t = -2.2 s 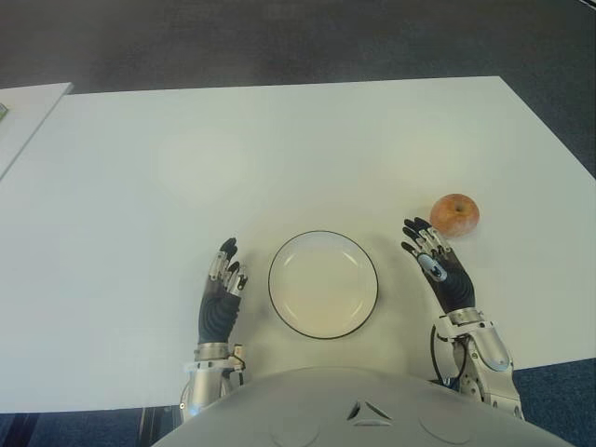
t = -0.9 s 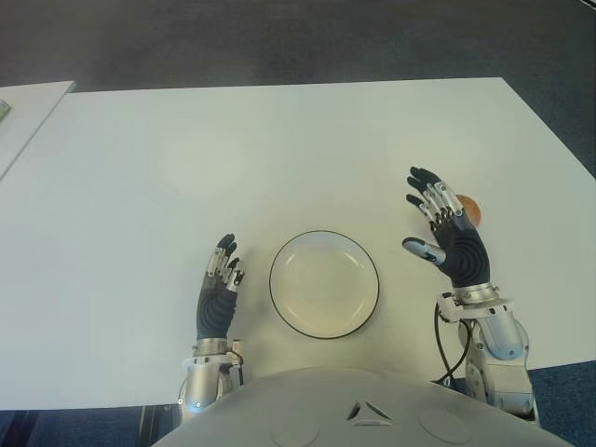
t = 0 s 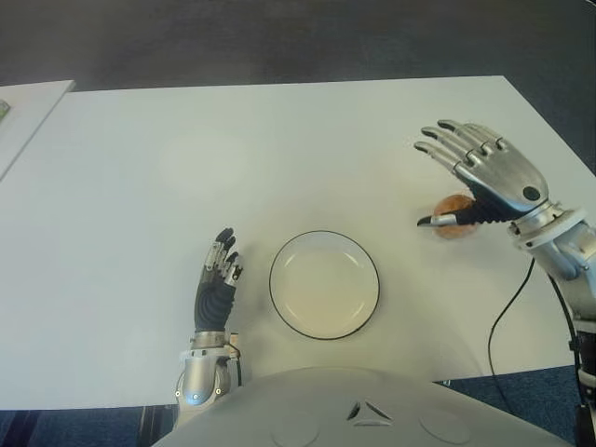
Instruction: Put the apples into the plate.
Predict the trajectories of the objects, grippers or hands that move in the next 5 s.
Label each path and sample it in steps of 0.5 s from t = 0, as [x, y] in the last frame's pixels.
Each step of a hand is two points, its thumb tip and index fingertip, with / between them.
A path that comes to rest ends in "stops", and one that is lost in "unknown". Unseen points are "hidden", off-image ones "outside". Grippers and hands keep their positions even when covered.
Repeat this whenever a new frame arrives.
right robot hand: [417, 223]/[414, 145] [427, 210]/[426, 152] [443, 202]/[445, 154] [442, 206]/[444, 159] [441, 210]/[444, 165] [440, 214]/[442, 171] [434, 218]/[438, 176] [428, 221]/[433, 181] [422, 224]/[428, 185] [420, 221]/[428, 181] [421, 216]/[431, 177]

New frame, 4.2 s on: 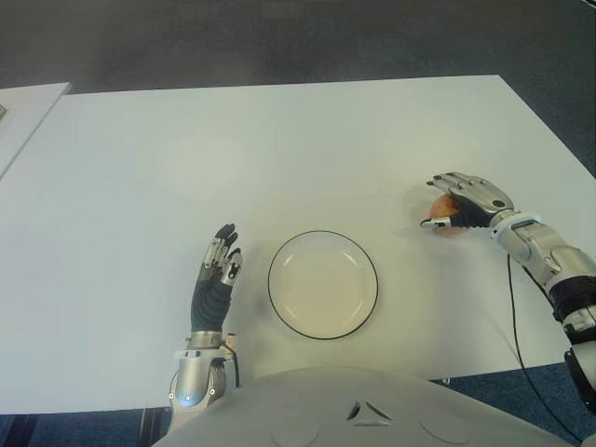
red-yellow apple: [453, 214] [454, 211] [454, 207] [456, 205] [457, 204] [455, 204] [455, 203] [454, 197] [449, 184] [443, 173] [432, 171]
right robot hand: [420, 224]/[426, 183] [420, 219]/[429, 179] [421, 214]/[432, 175] [422, 212]/[437, 175] [423, 213]/[442, 181] [421, 214]/[443, 184] [421, 210]/[444, 184] [420, 203]/[442, 178] [416, 192]/[436, 165] [411, 184]/[429, 153] [401, 185]/[417, 149]

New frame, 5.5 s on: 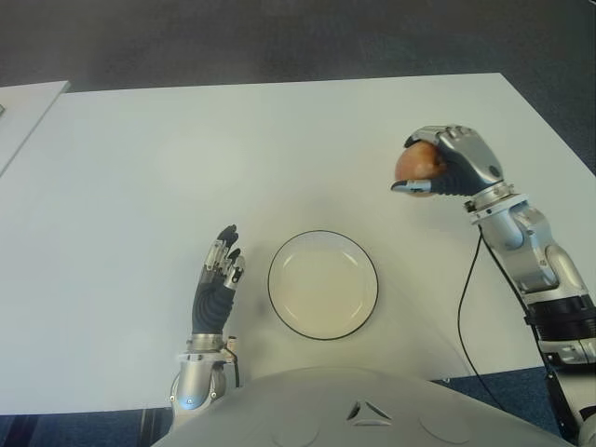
red-yellow apple: [422, 169] [346, 218] [331, 244] [329, 253] [328, 263] [329, 270] [333, 276] [338, 281] stops
left robot hand: [241, 257]/[232, 226] [238, 251]/[229, 223] [237, 250]/[227, 223] [239, 249]/[230, 222] [242, 249]/[232, 222] [245, 249]/[234, 222] [246, 249]/[236, 222] stops
right robot hand: [391, 187]/[405, 145] [319, 249]/[322, 198] [310, 280]/[304, 223] [312, 292]/[302, 235] [313, 305]/[299, 246] [316, 314]/[299, 255] [322, 320]/[304, 262] [328, 327]/[308, 269] [331, 328]/[310, 271] [332, 328]/[310, 271] [332, 328]/[300, 266]

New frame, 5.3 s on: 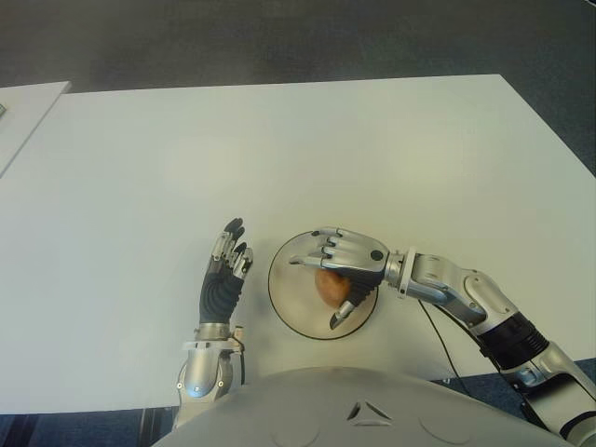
left robot hand: [250, 247]/[239, 220] [249, 247]/[238, 220] [248, 247]/[237, 219] [248, 246]/[237, 219] [248, 246]/[237, 219] [247, 245]/[235, 218] [245, 244]/[233, 217] [243, 244]/[231, 217] [240, 246]/[229, 220] [233, 245]/[221, 219] [228, 258]/[211, 233]
right robot hand: [332, 328]/[290, 262] [330, 328]/[288, 263] [329, 328]/[287, 263] [328, 327]/[286, 263] [328, 326]/[286, 262] [326, 306]/[290, 243] [323, 273]/[298, 213] [354, 233]/[336, 187] [409, 187]/[395, 165] [442, 197]/[426, 178] [414, 231]/[410, 207]

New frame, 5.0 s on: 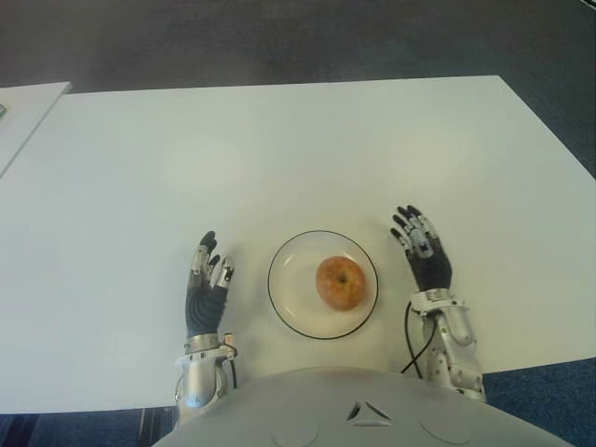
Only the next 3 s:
left robot hand: [228, 258]/[211, 233] [234, 256]/[215, 233] [243, 250]/[223, 230] [246, 248]/[228, 226] [249, 245]/[233, 222] [255, 245]/[240, 218] [253, 248]/[236, 217]
right robot hand: [414, 231]/[410, 207] [397, 237]/[399, 208] [384, 241]/[392, 208] [384, 231]/[393, 199] [385, 220]/[394, 191] [381, 215]/[389, 187] [376, 213]/[380, 184]

